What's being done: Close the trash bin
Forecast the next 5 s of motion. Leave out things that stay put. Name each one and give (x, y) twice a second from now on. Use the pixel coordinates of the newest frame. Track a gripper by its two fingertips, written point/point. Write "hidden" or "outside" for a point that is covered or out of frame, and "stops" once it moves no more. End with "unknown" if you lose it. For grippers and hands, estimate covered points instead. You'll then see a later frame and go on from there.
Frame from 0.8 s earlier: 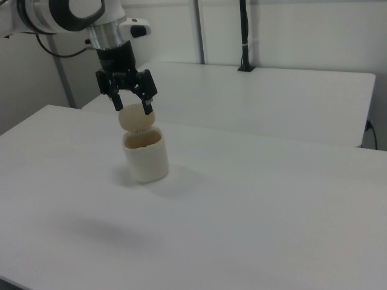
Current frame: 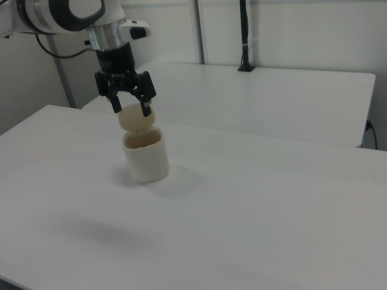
cream trash bin lid: (137, 118) (137, 118) (137, 118) (137, 118) (137, 118) (138, 121) (139, 125) (140, 130) (142, 135) stops
gripper: (148, 115)/(121, 112) (141, 118)/(129, 117) (134, 118)/(134, 118) (128, 105)/(128, 105) (127, 89)/(126, 89) (128, 95)/(128, 95) (132, 111)/(132, 111) (144, 135)/(143, 135) (144, 144)/(144, 145) (144, 144)/(144, 144) (143, 124)/(141, 124)

